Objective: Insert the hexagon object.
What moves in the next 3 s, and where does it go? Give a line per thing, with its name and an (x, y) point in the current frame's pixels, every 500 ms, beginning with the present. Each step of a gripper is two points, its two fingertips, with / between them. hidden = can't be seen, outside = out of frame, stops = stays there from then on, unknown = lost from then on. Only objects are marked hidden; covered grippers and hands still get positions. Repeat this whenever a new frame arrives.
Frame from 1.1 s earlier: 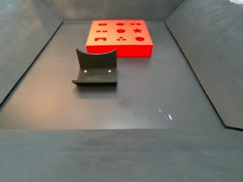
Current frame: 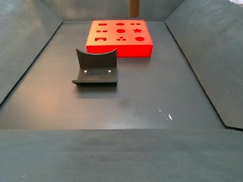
brown hexagonal peg: (134, 5) (137, 8) (139, 12) (141, 16) (140, 20) (142, 24) (143, 27)
robot gripper: outside outside (135, 5)/(147, 7) (135, 10)/(147, 12) (135, 14)/(147, 17) (137, 18)/(148, 21) (138, 22)/(149, 25)

